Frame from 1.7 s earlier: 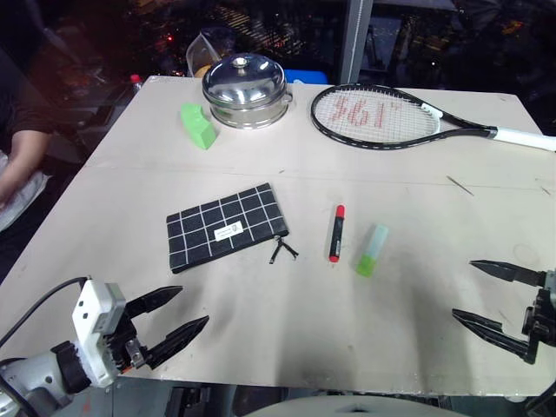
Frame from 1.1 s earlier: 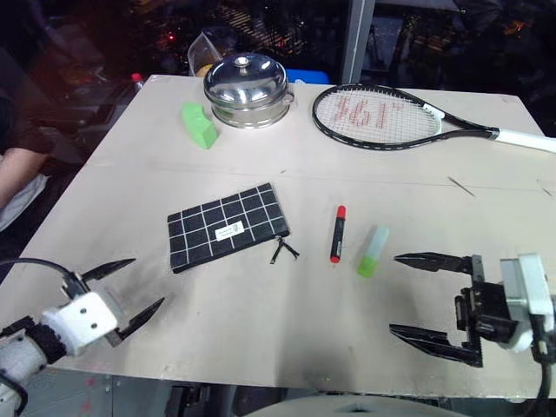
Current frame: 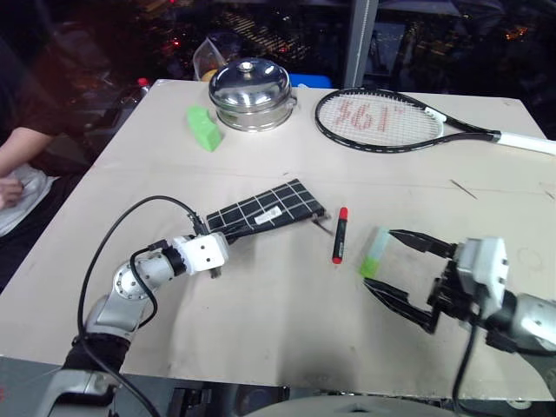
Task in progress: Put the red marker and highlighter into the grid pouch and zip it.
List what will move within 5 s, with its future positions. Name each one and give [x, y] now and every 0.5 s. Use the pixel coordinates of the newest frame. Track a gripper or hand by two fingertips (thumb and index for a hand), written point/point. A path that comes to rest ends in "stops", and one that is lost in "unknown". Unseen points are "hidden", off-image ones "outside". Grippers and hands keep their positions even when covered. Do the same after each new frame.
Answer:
black grid pouch: [264, 212] [274, 212] [283, 211] [290, 214] [303, 216] [316, 212] [319, 204] [312, 196] [315, 196] [318, 197] [300, 192]
left gripper: [242, 223]/[245, 228] [252, 226]/[254, 231] [261, 228]/[264, 234] [266, 229]/[268, 234] [275, 225]/[278, 230] [290, 219]/[292, 224] [292, 215]/[295, 220] [286, 208]/[288, 215] [288, 208]/[291, 214] [290, 208]/[293, 214] [274, 206]/[277, 212]
right gripper: [388, 231]/[363, 281] [363, 222]/[347, 253] [337, 212]/[331, 225] [326, 216]/[324, 220] [316, 227]/[314, 232] [300, 228]/[299, 233] [303, 217]/[301, 222] [335, 200]/[334, 204] [320, 199]/[319, 204] [301, 203]/[301, 208] [318, 215]/[309, 221]
hand on the left: outside outside [13, 202]/[18, 208] [12, 202]/[18, 208] [10, 206]/[15, 211] [12, 206]/[14, 216] [20, 195]/[14, 215] [18, 197]/[11, 217] stops
hand on the right: [20, 183]/[18, 195] [16, 187]/[18, 198] [13, 191]/[17, 201] [14, 194]/[20, 202] [16, 196]/[22, 205] [17, 194]/[24, 201] [18, 193]/[25, 192] [13, 194]/[20, 194] stops

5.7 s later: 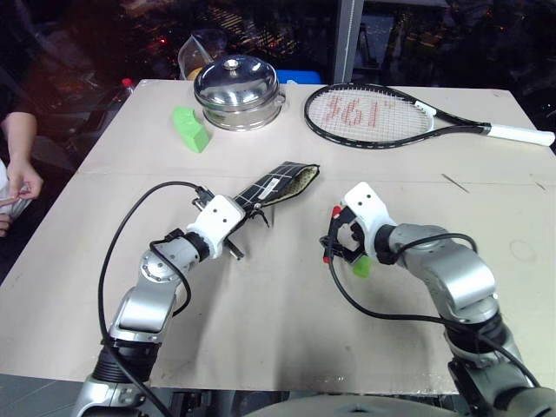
black grid pouch: [274, 186] [278, 186] [291, 191] [308, 195] [305, 195] [308, 189] [314, 195] [320, 200] [320, 202] [317, 194] [320, 192]
red and black marker: [331, 235] [328, 230] [351, 197] [318, 202] hidden hidden hidden hidden hidden hidden hidden
green highlighter: [369, 253] [373, 253] [369, 251] [372, 251] [370, 253] [367, 251] [352, 232] [337, 213] [323, 198] [327, 190] [332, 188]
left gripper: [252, 203]/[255, 208] [256, 203]/[260, 208] [268, 209]/[271, 215] [287, 214]/[289, 219] [278, 208]/[281, 214] [282, 201]/[285, 207] [289, 205]/[291, 210] [295, 209]/[298, 214] [296, 210]/[299, 215] [291, 205]/[294, 210] [292, 203]/[295, 210]
right gripper: [342, 231]/[321, 241] [333, 230]/[326, 238] [360, 195]/[357, 204] [322, 196]/[321, 206] [361, 184]/[351, 222] [376, 244]/[353, 246] [358, 226]/[343, 231] [340, 208]/[334, 216] [326, 198]/[323, 213] [325, 217]/[313, 238] [305, 214]/[297, 227]

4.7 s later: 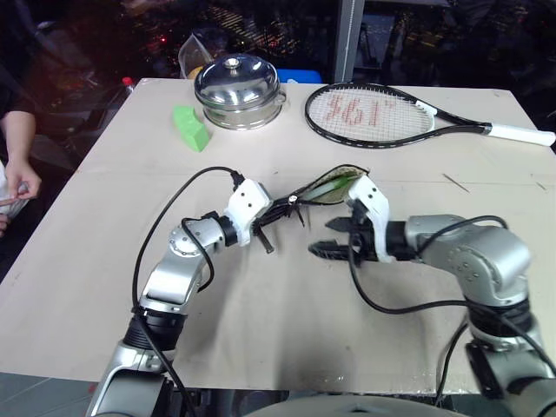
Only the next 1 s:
black grid pouch: [316, 190] [322, 193] [327, 201]
right gripper: [325, 224]/[308, 248] [291, 208]/[289, 213] [374, 208]/[373, 214]

